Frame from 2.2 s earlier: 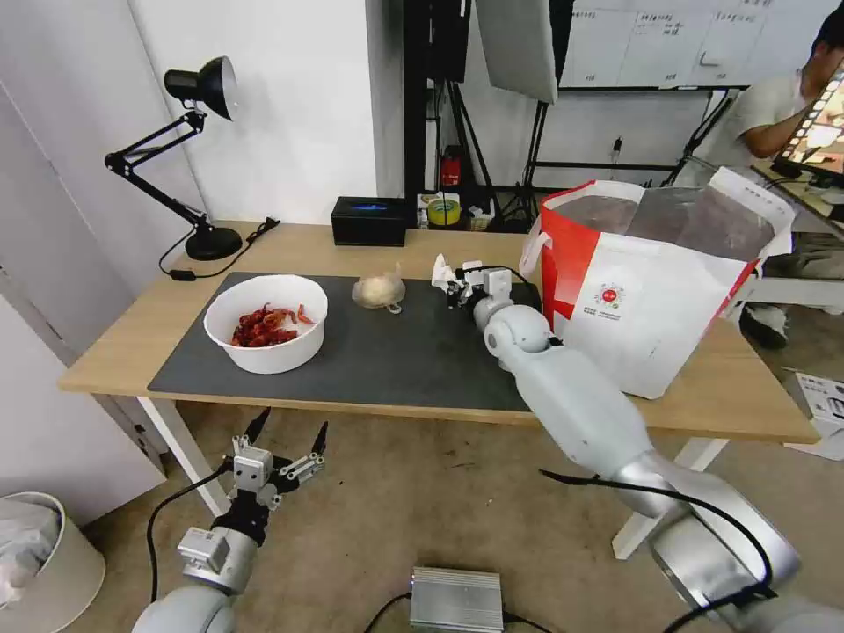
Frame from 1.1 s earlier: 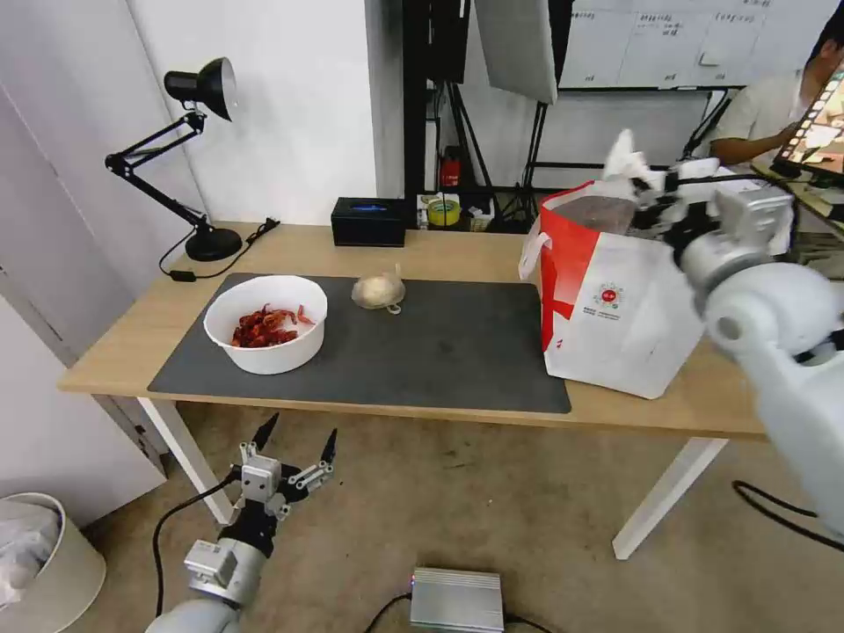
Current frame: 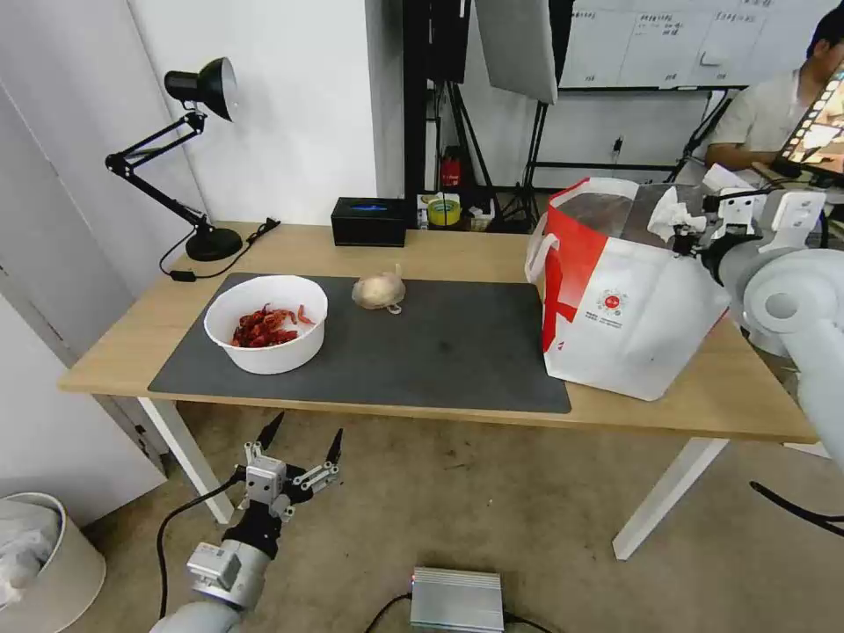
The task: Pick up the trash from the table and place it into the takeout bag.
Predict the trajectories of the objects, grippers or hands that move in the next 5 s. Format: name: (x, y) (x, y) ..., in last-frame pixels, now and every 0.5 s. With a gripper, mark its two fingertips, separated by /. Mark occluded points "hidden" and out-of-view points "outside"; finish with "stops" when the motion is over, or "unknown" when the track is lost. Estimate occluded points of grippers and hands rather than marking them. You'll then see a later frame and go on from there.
robot's left gripper: (280, 416)/(341, 432) (281, 412)/(342, 428) (280, 410)/(341, 426) (279, 408)/(340, 424) (276, 409)/(338, 424) (267, 407)/(330, 422) (263, 409)/(327, 423) (263, 411)/(326, 425) (265, 413)/(327, 428) stops
robot's right gripper: (679, 226)/(678, 226) (692, 222)/(666, 222) (708, 224)/(647, 222) (708, 219)/(641, 218) (670, 176)/(610, 173) (621, 232)/(564, 247) (585, 340)/(531, 355) (581, 386)/(527, 397) (580, 396)/(527, 407) (576, 401)/(524, 411) (531, 354)/(482, 366)

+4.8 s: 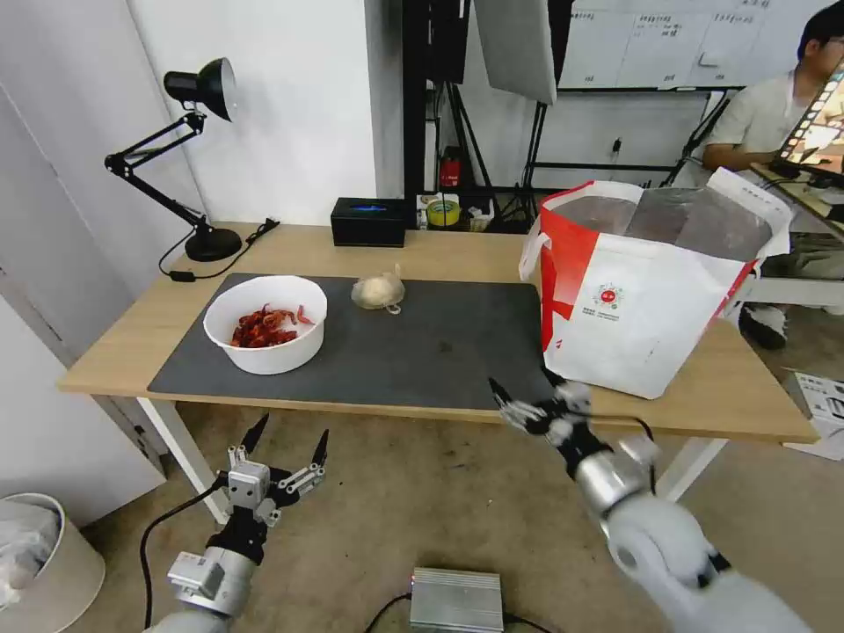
crumpled beige plastic wad: (378, 291) (378, 291) (378, 291) (378, 291) (378, 291) (378, 291) (378, 291) (380, 289) (386, 281) (413, 288) (463, 320)
robot's left gripper: (265, 419)/(327, 433) (260, 421)/(323, 435) (259, 426)/(322, 438) (253, 429)/(317, 441) (251, 429)/(316, 441) (253, 427)/(318, 440) (254, 428)/(319, 441) (258, 428)/(322, 441) (255, 427)/(320, 440) stops
robot's right gripper: (554, 383)/(504, 395) (482, 298)/(437, 311) (426, 267)/(385, 279) (399, 265)/(358, 277) (401, 269)/(361, 281) (403, 273)/(365, 285) (402, 284)/(366, 297) (394, 293)/(377, 299) (387, 288)/(386, 289) (416, 292)/(415, 292) (462, 327)/(461, 327)

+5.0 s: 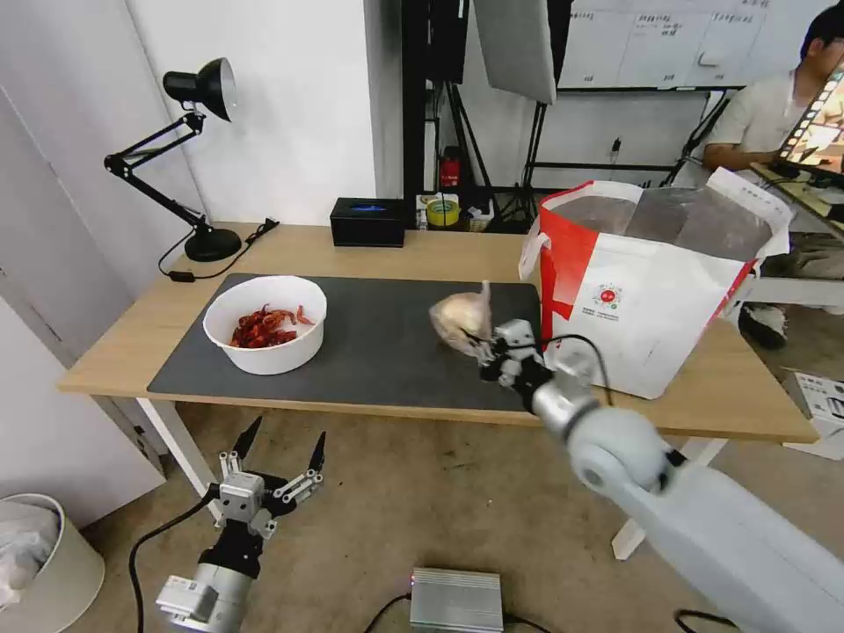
crumpled beige plastic wad: (463, 320) (527, 273) (633, 181) (656, 194) (666, 204) (659, 208) hidden hidden hidden hidden hidden
robot's left gripper: (257, 421)/(324, 436) (260, 424)/(328, 438) (270, 427)/(336, 441) (275, 426)/(340, 440) (273, 425)/(338, 439) (274, 423)/(339, 437) (273, 423)/(338, 436) (266, 421)/(332, 434) (261, 417)/(327, 430) stops
robot's right gripper: (462, 327)/(461, 327) (517, 296)/(517, 296) (616, 201)/(615, 201) (665, 197)/(664, 197) (671, 210)/(670, 210) (685, 217)/(650, 215) (707, 211)/(640, 209) (644, 200)/(581, 211) (615, 315)/(558, 330) (591, 386)/(538, 399) (587, 392)/(533, 403)

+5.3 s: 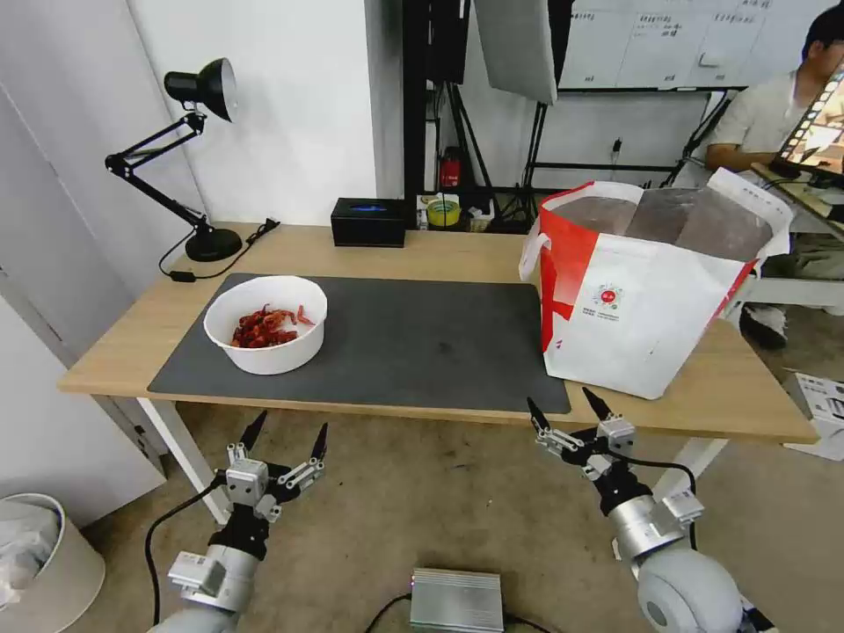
white bowl of crayfish shells: (266, 323) (266, 323) (266, 323) (266, 323) (266, 323) (266, 323) (266, 323) (265, 328) (272, 327) (307, 289) (374, 236)
robot's left gripper: (263, 415)/(326, 426) (236, 386)/(300, 394) (136, 319)/(197, 310) (154, 314)/(205, 302) (188, 316)/(234, 305) (192, 322)/(239, 313) (203, 320)/(233, 316) (221, 327)/(226, 327) (223, 322)/(223, 322) (251, 268)/(251, 268) (313, 215)/(314, 215)

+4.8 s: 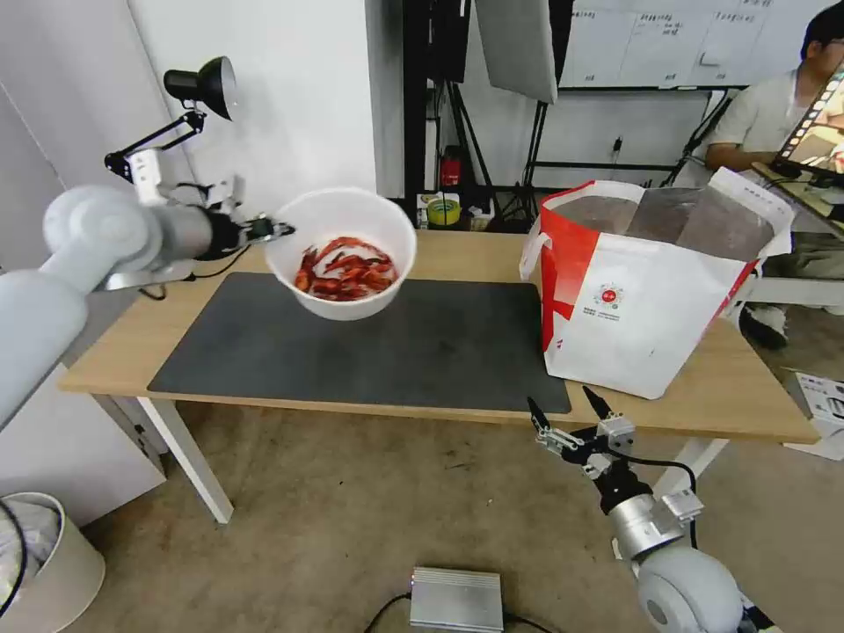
white bowl of crayfish shells: (342, 252) (422, 211) (488, 185) (540, 168) (570, 165) (600, 162) (637, 145) (621, 161) (619, 174) (630, 211) (634, 242)
robot's left gripper: (287, 230)/(287, 230) (361, 185)/(361, 185) (435, 162)/(435, 162) (476, 132)/(476, 132) (524, 128)/(524, 128) (531, 151)/(531, 151) (564, 123)/(565, 123) (556, 150)/(557, 150) (549, 156)/(549, 156) (594, 163)/(594, 163) (578, 212)/(578, 212)

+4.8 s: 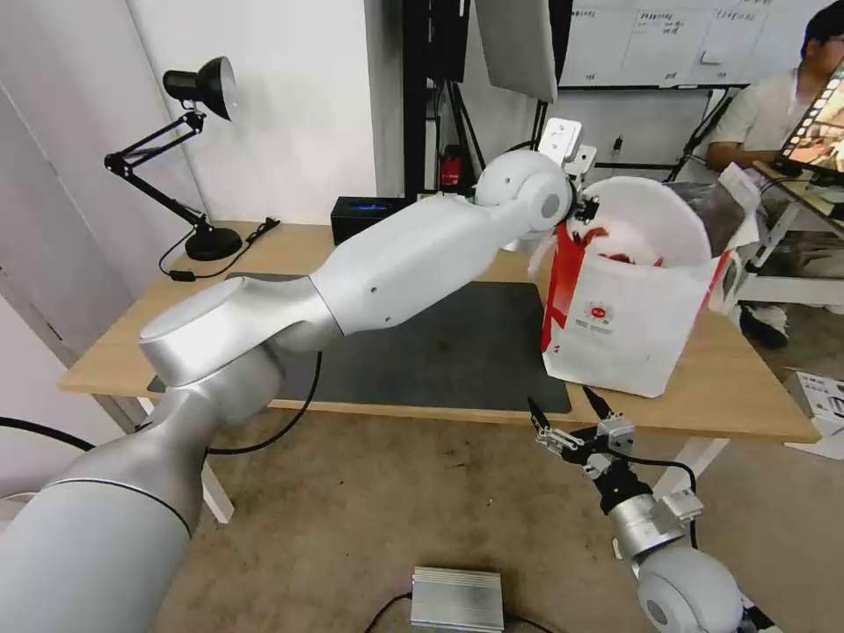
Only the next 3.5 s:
robot's left gripper: (586, 203)/(586, 203) (577, 213)/(577, 213) (563, 206)/(586, 212) (515, 164)/(571, 175) (395, 168)/(445, 182) (304, 292)/(344, 312) (253, 329)/(298, 345) (236, 365)/(283, 376)

